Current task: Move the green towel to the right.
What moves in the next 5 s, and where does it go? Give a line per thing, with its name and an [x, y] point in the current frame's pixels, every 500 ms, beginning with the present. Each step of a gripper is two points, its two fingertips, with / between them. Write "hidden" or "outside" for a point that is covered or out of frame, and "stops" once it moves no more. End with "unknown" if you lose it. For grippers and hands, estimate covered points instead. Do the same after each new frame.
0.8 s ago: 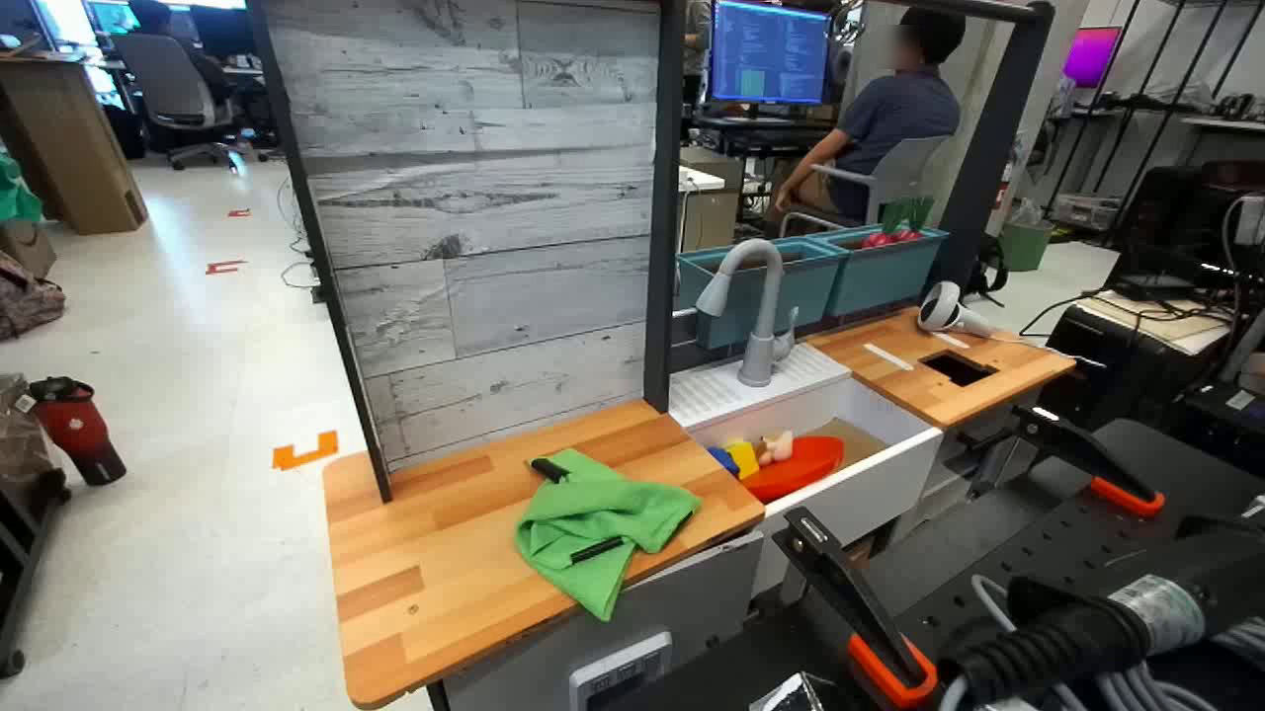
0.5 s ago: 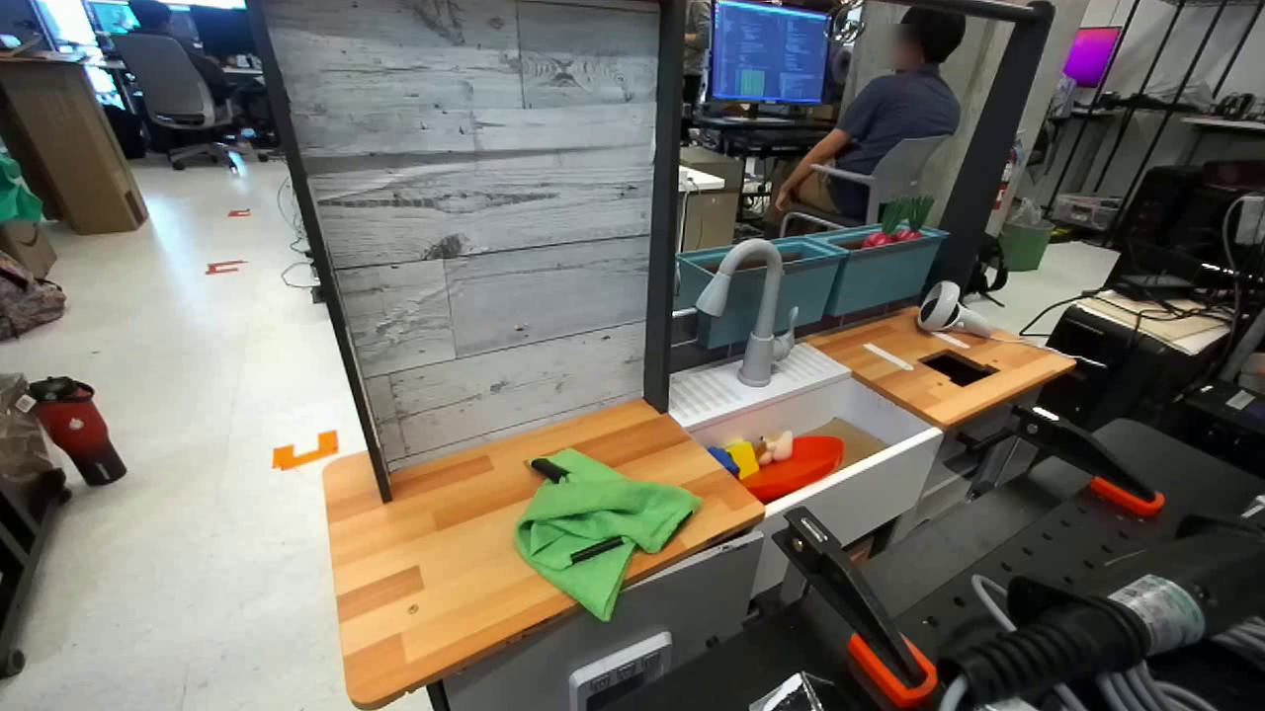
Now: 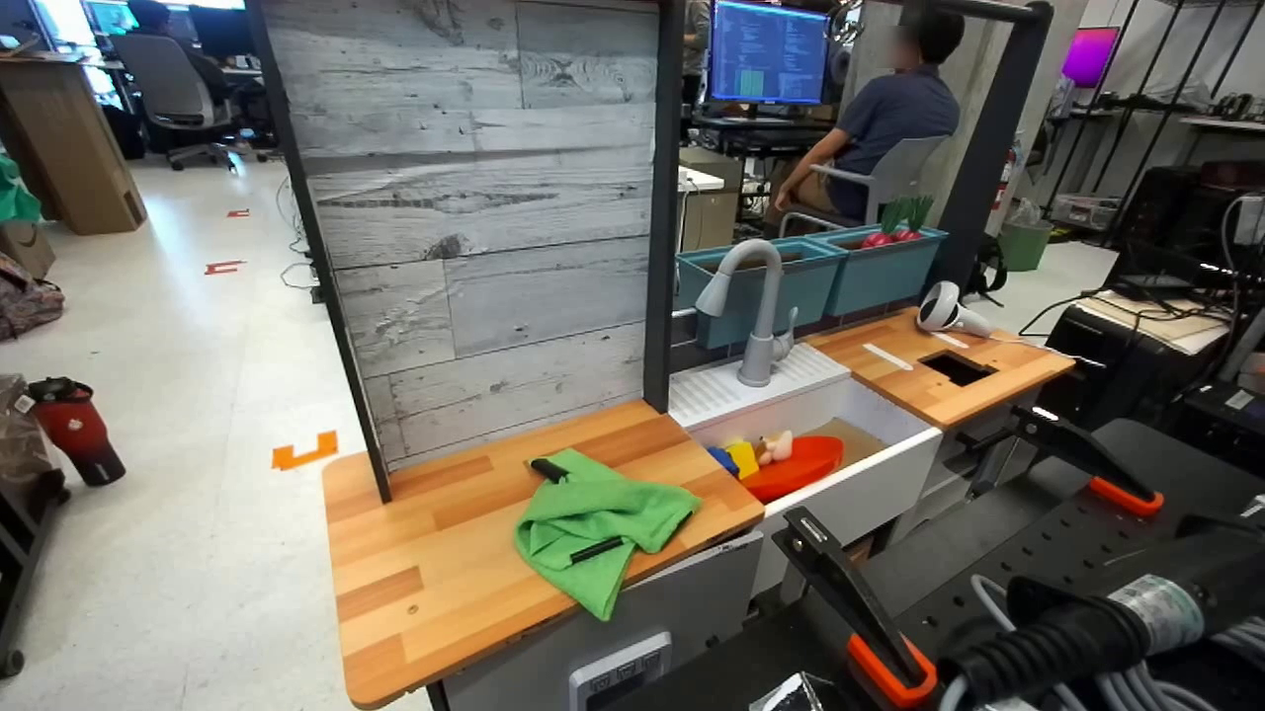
green towel: [601, 527] [601, 527] [601, 527] [601, 527] [601, 527] [597, 529] [592, 519] [602, 502] [623, 484] [639, 472] [647, 475]
gripper: [912, 32]/[770, 4] [773, 287]/[663, 302] [768, 310]/[663, 328] [740, 405]/[639, 431] [681, 469]/[590, 496] [639, 498]/[554, 526] [625, 498]/[545, 523] [640, 485]/[562, 504] [666, 465]/[592, 474] [676, 462]/[603, 467] [687, 466]/[614, 472]

